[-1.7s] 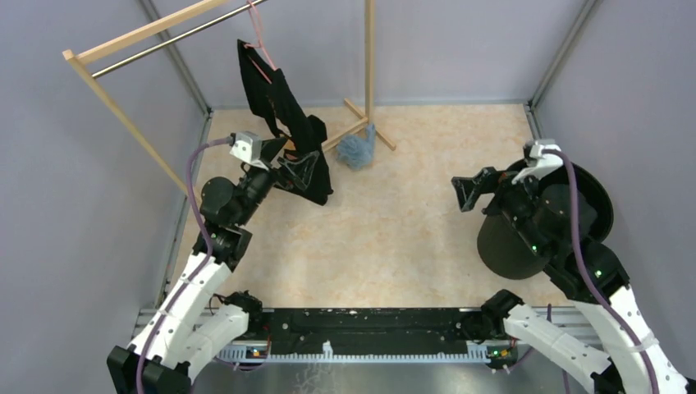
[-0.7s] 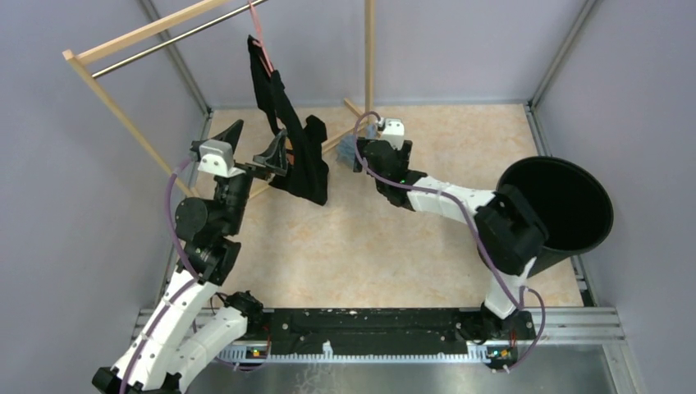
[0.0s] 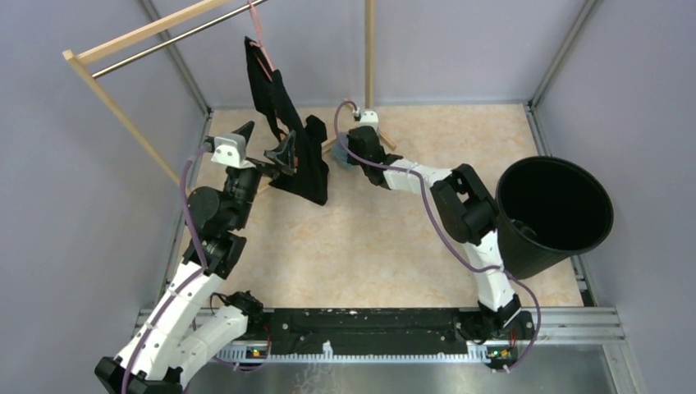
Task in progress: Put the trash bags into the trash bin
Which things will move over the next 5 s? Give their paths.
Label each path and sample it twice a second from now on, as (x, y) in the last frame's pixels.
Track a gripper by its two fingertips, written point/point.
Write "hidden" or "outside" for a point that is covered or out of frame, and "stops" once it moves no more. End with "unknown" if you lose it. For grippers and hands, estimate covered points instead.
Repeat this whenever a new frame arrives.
blue plastic trash bag: (350, 151) (349, 200) (347, 250) (347, 270) (354, 260) (365, 238) (357, 231) (355, 206) (382, 183) (391, 193) (380, 213)
robot's left gripper: (254, 121)/(293, 129) (264, 159)/(294, 159) (312, 252)/(330, 249) (326, 267)/(345, 264) (331, 273)/(342, 271) (328, 255)/(329, 255) (315, 218)/(338, 222) (308, 220)/(337, 221) (307, 226)/(337, 226) (319, 233)/(345, 234) (343, 244)/(362, 245)
robot's right gripper: (350, 150)/(353, 150) (345, 215)/(347, 214) (353, 257)/(360, 252) (361, 250)/(383, 237) (373, 248)/(380, 245) (408, 233)/(408, 233) (392, 219)/(392, 219) (381, 215)/(381, 215) (402, 141)/(402, 141) (380, 249)/(380, 249) (380, 247)/(380, 247)

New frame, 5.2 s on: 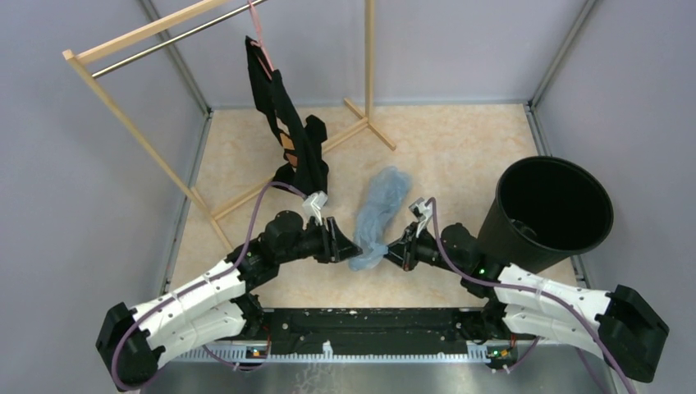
robot's left gripper: (354, 249)/(362, 250) (360, 242)/(360, 242) (359, 241)/(359, 241) (351, 237)/(351, 237) (352, 236)/(352, 236) (331, 233)/(355, 233) (345, 257)/(366, 254) (354, 249)/(362, 248) (349, 250)/(361, 248) (359, 266)/(372, 264) (367, 261)/(369, 261)
robot's right gripper: (379, 251)/(379, 251) (369, 267)/(390, 248) (353, 264)/(377, 235) (375, 262)/(398, 230) (342, 263)/(360, 234) (373, 226)/(373, 226) (375, 219)/(375, 219) (380, 223)/(380, 223) stops

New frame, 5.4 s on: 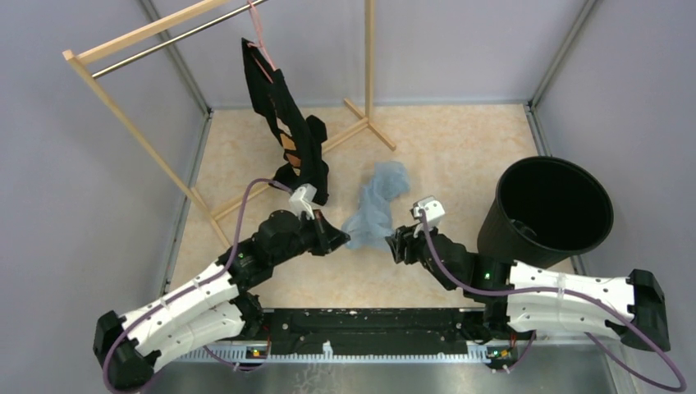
blue plastic trash bag: (375, 208) (355, 203) (352, 206) (358, 213) (357, 153) (358, 133) (388, 109) (392, 116) (383, 152) (365, 200) (365, 201)
robot's left gripper: (349, 236)/(349, 236) (347, 243)/(347, 243) (347, 243)/(347, 243) (334, 256)/(334, 256) (341, 118)/(341, 118) (335, 239)/(335, 239) (294, 147)/(294, 147) (320, 230)/(320, 230) (303, 177)/(303, 177) (325, 177)/(325, 177) (321, 205)/(321, 205)
robot's right gripper: (387, 235)/(403, 228) (368, 250)/(395, 229) (371, 243)/(377, 239) (397, 240)/(397, 240) (423, 86)/(423, 86) (408, 228)/(408, 228) (482, 125)/(482, 125) (411, 227)/(411, 227) (467, 166)/(467, 166) (406, 176)/(406, 176) (416, 188)/(416, 188)

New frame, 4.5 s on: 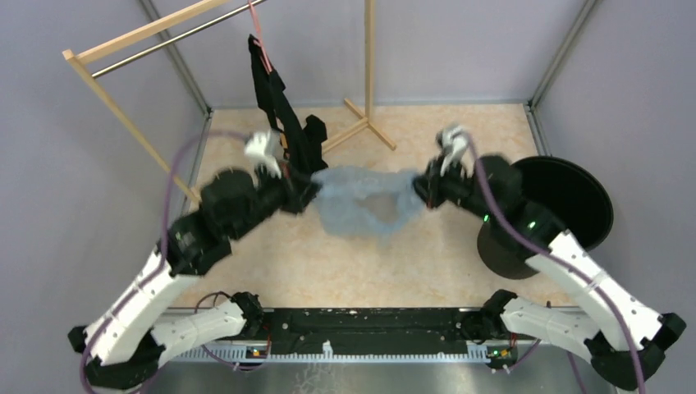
blue plastic trash bag: (365, 200) (365, 201) (367, 162) (368, 110) (360, 173) (360, 173) (365, 209) (370, 212) (368, 206) (369, 203) (371, 201)
robot's left gripper: (324, 182)/(324, 182) (321, 202)/(321, 202) (328, 145)/(328, 145) (307, 210)/(307, 210) (277, 173)/(277, 173) (312, 201)/(312, 201) (344, 206)/(344, 206) (361, 207)/(365, 209) (359, 212)/(377, 219) (365, 200)/(370, 202) (347, 201)/(361, 207)
robot's right gripper: (407, 181)/(407, 181) (418, 184)/(418, 184) (425, 133)/(425, 133) (411, 205)/(411, 205) (408, 189)/(408, 189) (400, 219)/(400, 219) (379, 207)/(379, 207) (370, 202)/(370, 202) (368, 191)/(368, 191) (370, 194)/(370, 194) (381, 189)/(381, 189)

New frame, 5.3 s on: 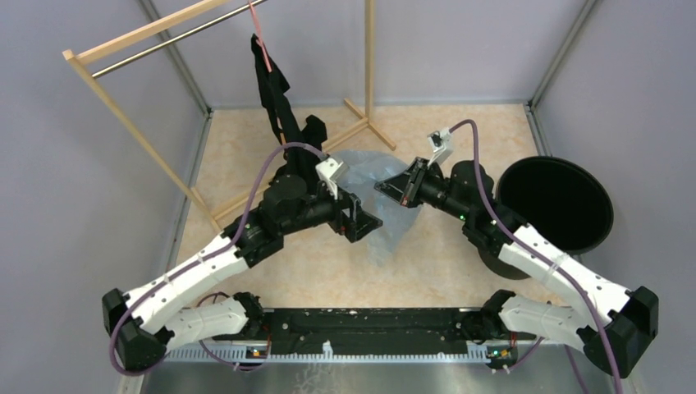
blue plastic trash bag: (373, 199) (371, 191) (371, 193) (373, 196) (369, 197) (358, 198) (349, 201) stops
black trash bin: (545, 216) (545, 216) (545, 216) (544, 216) (536, 216) (468, 175) (439, 174) (428, 176) stops
robot's left gripper: (361, 201)/(382, 220) (371, 197)/(373, 198) (358, 200)/(358, 200) (355, 204)/(355, 204) (344, 205)/(344, 205) (321, 209)/(321, 209) (314, 211)/(314, 211) (326, 214)/(326, 214) (330, 214)/(330, 214) (339, 221)/(339, 221) (338, 213)/(346, 223)
robot's right gripper: (376, 185)/(376, 185) (371, 184)/(371, 184) (416, 183)/(442, 175) (475, 182)/(509, 185) (483, 191)/(487, 191) (417, 177)/(417, 177) (390, 180)/(390, 180) (381, 192)/(407, 175) (343, 243)/(357, 207) (333, 230)/(352, 194) (335, 222)/(337, 219)

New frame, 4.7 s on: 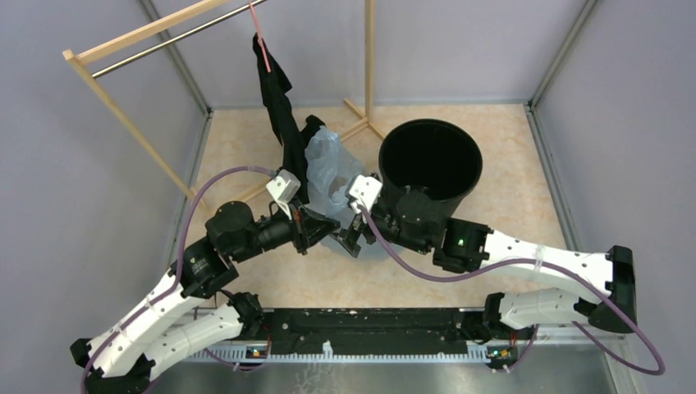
blue plastic trash bag: (347, 200) (346, 202) (345, 203) (349, 218) (352, 212) (352, 164) (390, 128) (429, 124) (450, 135) (456, 132) (463, 129)
robot's left gripper: (341, 223)/(341, 223) (327, 201)/(347, 226) (295, 172)/(327, 181) (314, 132)/(350, 151) (328, 143)/(343, 149) (348, 107)/(348, 107) (373, 69)/(373, 69) (450, 77)/(450, 77) (435, 73)/(454, 93) (331, 98)/(363, 113) (353, 80)/(392, 87)
robot's right gripper: (328, 231)/(347, 196) (335, 220)/(335, 220) (344, 228)/(344, 228) (351, 227)/(351, 227) (357, 230)/(357, 230) (346, 174)/(346, 174) (439, 82)/(439, 82) (484, 114)/(484, 114) (491, 128)/(491, 128) (503, 136)/(503, 136) (492, 146)/(492, 146)

